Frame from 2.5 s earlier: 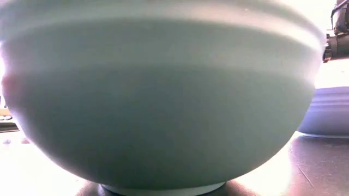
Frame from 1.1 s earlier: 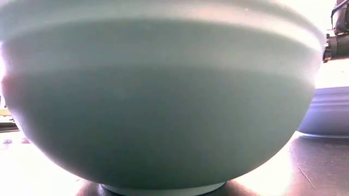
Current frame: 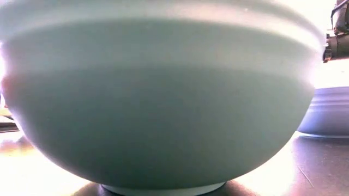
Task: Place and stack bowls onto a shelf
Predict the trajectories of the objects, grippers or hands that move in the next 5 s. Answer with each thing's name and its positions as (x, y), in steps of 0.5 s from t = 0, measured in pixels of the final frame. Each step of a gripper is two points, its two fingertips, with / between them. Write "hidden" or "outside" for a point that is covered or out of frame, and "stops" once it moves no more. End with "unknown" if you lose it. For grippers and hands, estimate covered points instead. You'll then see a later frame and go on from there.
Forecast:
right gripper: (267, 57)/(278, 57) (267, 57)/(278, 57) (267, 57)/(278, 57) (267, 57)/(278, 57) (267, 57)/(278, 57) (267, 56)/(278, 56) (265, 63)/(279, 63) (264, 85)/(282, 85) (264, 100)/(285, 100) (264, 107)/(286, 107) (264, 112)/(286, 112)

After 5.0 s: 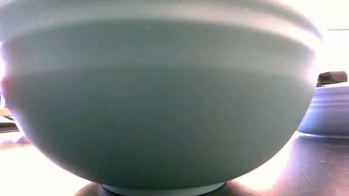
right gripper: (264, 112)/(286, 112) (258, 109)/(279, 109) (252, 107)/(271, 107) (239, 91)/(258, 91) outside outside outside outside outside outside outside

